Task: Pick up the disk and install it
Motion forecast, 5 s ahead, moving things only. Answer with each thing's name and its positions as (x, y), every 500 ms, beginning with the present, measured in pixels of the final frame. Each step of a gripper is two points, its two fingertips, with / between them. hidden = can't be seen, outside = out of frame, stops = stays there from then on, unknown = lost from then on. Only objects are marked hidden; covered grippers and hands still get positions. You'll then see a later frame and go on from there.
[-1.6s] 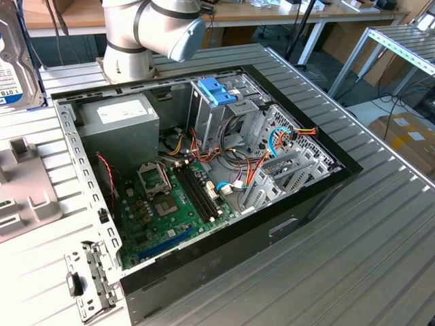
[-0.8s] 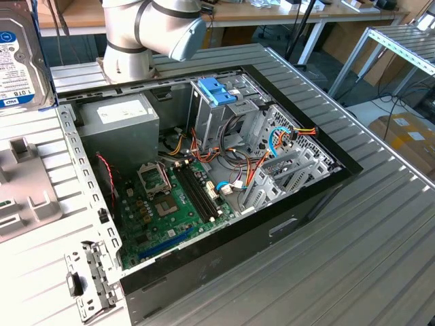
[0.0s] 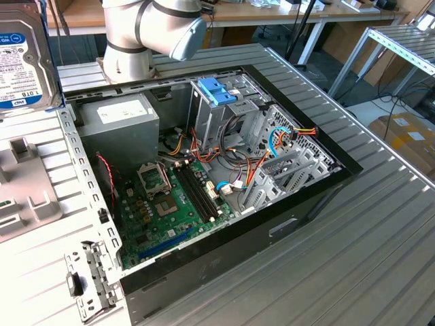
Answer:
hard disk in blue caddy: (3, 56) (7, 57) (10, 58) (14, 59) (18, 60) (22, 61) (27, 63) (32, 64) (37, 66) (42, 67) (46, 69)
gripper: outside outside outside outside outside outside outside outside/(3, 53) (2, 40)/(8, 54) (8, 42)/(14, 56) (14, 43)/(21, 57)

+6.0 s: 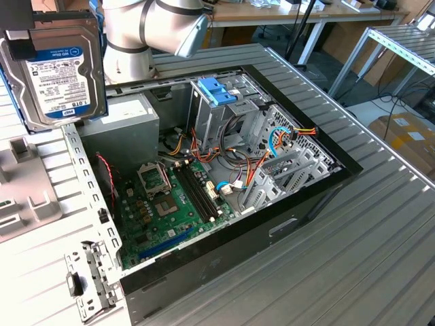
hard disk in blue caddy: (54, 71) (58, 73) (63, 74) (66, 76) (70, 77) (75, 78) (80, 79) (86, 80) (92, 81) (97, 82) (101, 83)
gripper: (23, 46)/(30, 60) (27, 47)/(34, 61) (32, 49)/(40, 63) (36, 50)/(44, 65) (41, 52)/(48, 66) (47, 54)/(55, 68) (53, 55)/(62, 69) (60, 56)/(68, 70) (67, 57)/(76, 71) (72, 57)/(81, 71) (77, 58)/(86, 72)

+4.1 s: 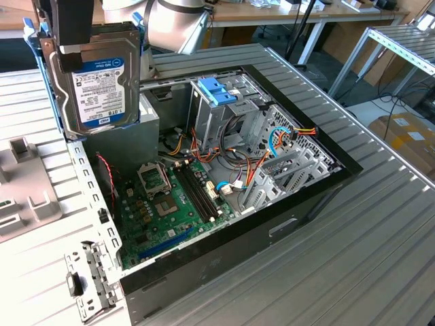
hard disk in blue caddy: (93, 81) (98, 82) (102, 83) (107, 84) (111, 85) (115, 86) (118, 87) (122, 88) (126, 89) (129, 90) (133, 91)
gripper: (68, 57)/(77, 71) (73, 57)/(82, 72) (78, 58)/(87, 72) (82, 59)/(91, 73) (88, 60)/(97, 74) (92, 61)/(102, 75) (96, 62)/(105, 76) (100, 63)/(110, 78) (105, 65)/(115, 79) (110, 66)/(120, 80) (114, 67)/(124, 81)

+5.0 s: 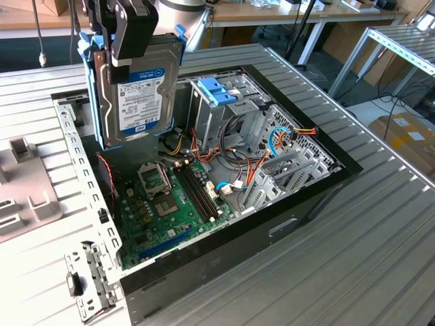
hard disk in blue caddy: (133, 91) (140, 93) (145, 94) (150, 96) (154, 97) (158, 98) (162, 100) (166, 101) (172, 103) (177, 104) (183, 106)
gripper: (114, 67)/(124, 81) (120, 69)/(130, 83) (127, 71)/(137, 86) (131, 73)/(141, 87) (134, 74)/(145, 89) (139, 76)/(150, 90) (143, 77)/(154, 92) (148, 78)/(159, 93) (154, 80)/(165, 94) (160, 81)/(171, 96) (167, 83)/(178, 98)

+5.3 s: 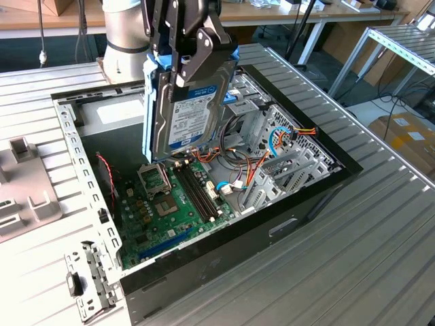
hard disk in blue caddy: (186, 107) (192, 108) (197, 110) (202, 111) (207, 113) (211, 114) (218, 116) (224, 118) (230, 119) (236, 121) (241, 123)
gripper: (170, 84)/(182, 99) (176, 86)/(188, 100) (181, 87)/(193, 101) (186, 88)/(198, 103) (191, 89)/(203, 104) (195, 90)/(208, 105) (200, 92)/(213, 106) (208, 93)/(221, 108) (218, 97)/(231, 111) (223, 98)/(237, 113) (228, 100)/(242, 115)

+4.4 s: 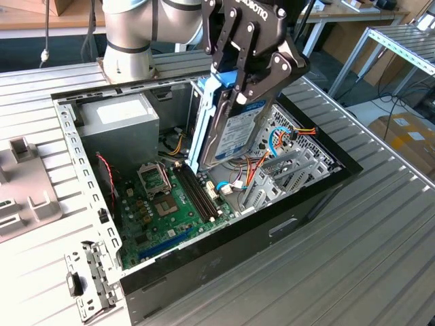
hard disk in blue caddy: (235, 121) (240, 123) (245, 124) (250, 126) (256, 128) (261, 130) (267, 132) (272, 134) (277, 136) (282, 138) (287, 140)
gripper: (223, 98)/(236, 113) (227, 100)/(241, 114) (233, 102)/(246, 116) (238, 103)/(251, 118) (245, 105)/(259, 120) (250, 107)/(264, 122) (257, 109)/(271, 124) (262, 111)/(276, 126) (267, 113)/(281, 128) (272, 115)/(287, 130) (277, 117)/(292, 132)

